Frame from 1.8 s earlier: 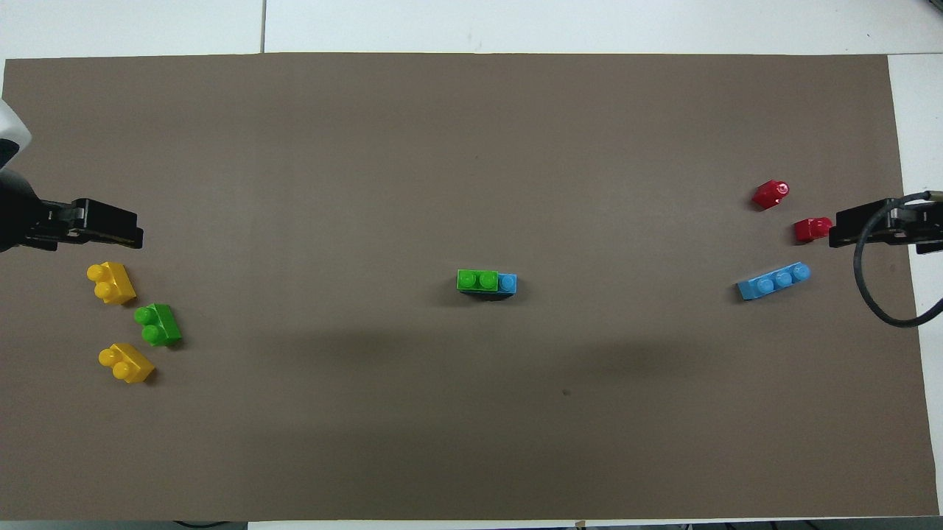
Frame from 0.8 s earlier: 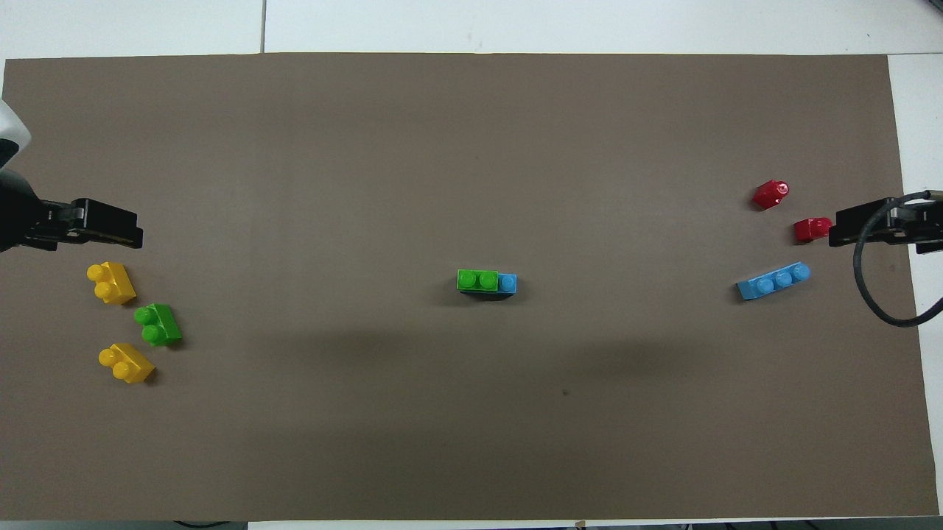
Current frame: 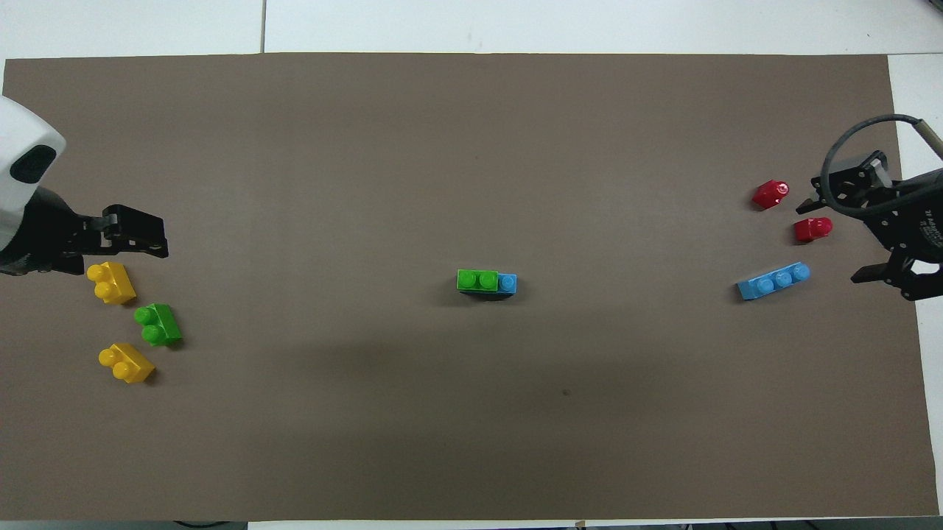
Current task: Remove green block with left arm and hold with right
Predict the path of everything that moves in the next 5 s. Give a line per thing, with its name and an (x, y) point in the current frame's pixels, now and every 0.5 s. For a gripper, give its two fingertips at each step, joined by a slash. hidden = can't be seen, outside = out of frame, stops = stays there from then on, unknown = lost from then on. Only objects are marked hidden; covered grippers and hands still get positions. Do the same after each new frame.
robot's left gripper: (157, 247)/(78, 263) (232, 253)/(168, 302) (290, 253)/(250, 317) (351, 247)/(324, 312) (398, 228)/(383, 291) (427, 221)/(422, 280) (447, 234)/(451, 290) (454, 243)/(463, 297) (458, 253)/(467, 306) stops
robot's right gripper: (859, 271)/(806, 209) (757, 286)/(728, 216) (648, 267)/(639, 200) (583, 270)/(578, 208) (543, 293)/(539, 235) (526, 298)/(525, 240) (513, 308)/(512, 252) (512, 312)/(513, 259) (506, 309)/(508, 258) stops

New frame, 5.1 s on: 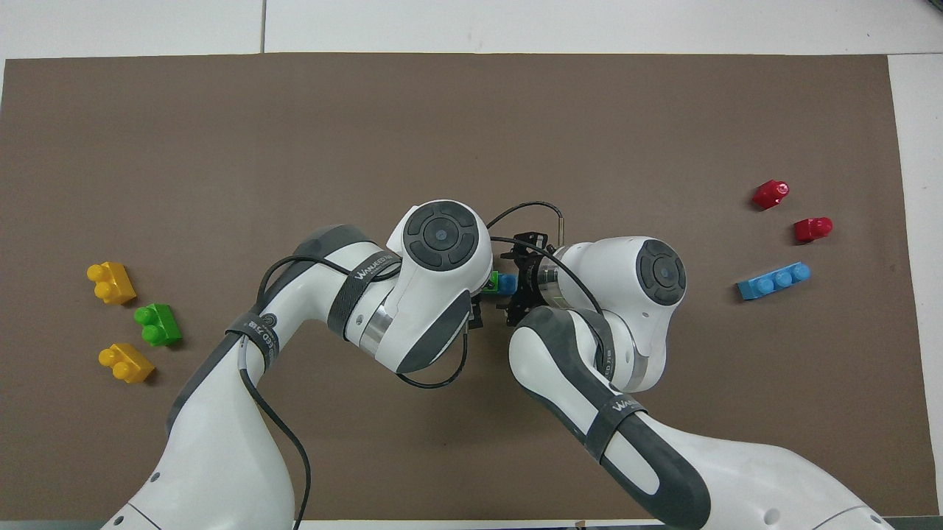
green block: (477, 280) (479, 275) (480, 272) (479, 272) hidden hidden hidden hidden (304, 237) (231, 235) (184, 235)
long blue block: (488, 283) (488, 277) (489, 275) (489, 275) (488, 275) (486, 275) (488, 273) (555, 246) (625, 226) (691, 237) (711, 241)
robot's left gripper: (461, 254)/(471, 306) (461, 253)/(472, 305) (462, 252)/(474, 304) (465, 251)/(477, 302) (467, 260)/(471, 281) (466, 261)/(469, 282) (446, 255)/(449, 277) (378, 236)/(379, 258) (293, 225)/(289, 246) (222, 219)/(213, 239) (174, 220)/(164, 238)
robot's right gripper: (502, 304)/(506, 257) (500, 288)/(503, 261) (500, 284)/(502, 265) (500, 284)/(502, 265) (499, 284)/(501, 265) (498, 284)/(500, 266) (498, 283)/(499, 264) (528, 244)/(529, 225) (644, 233)/(642, 213) (715, 244)/(711, 225) (720, 248)/(716, 229)

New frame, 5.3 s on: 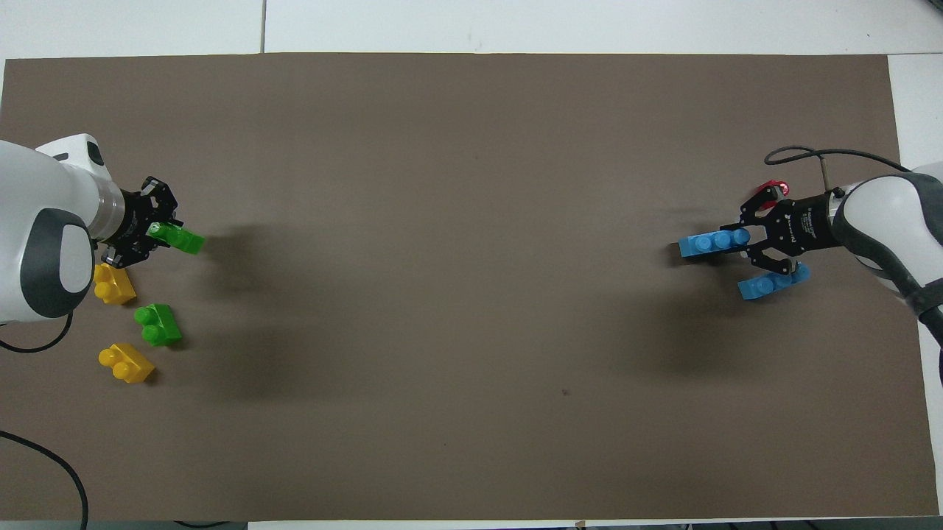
robot's left gripper: (173, 221)/(163, 239) (165, 233)/(155, 251) (167, 238)/(158, 255) (171, 240)/(162, 257) (177, 221)/(153, 267) (171, 185)/(139, 230) (154, 179)/(96, 208) (134, 205)/(60, 218) (127, 240)/(49, 248) (121, 245)/(43, 255) (115, 242)/(39, 255)
robot's right gripper: (726, 248)/(723, 229) (729, 246)/(725, 227) (730, 248)/(725, 223) (740, 251)/(731, 205) (773, 235)/(759, 180) (828, 219)/(800, 159) (879, 236)/(814, 200) (910, 235)/(833, 222) (913, 229)/(834, 218) (923, 228)/(841, 219) (921, 226)/(840, 221)

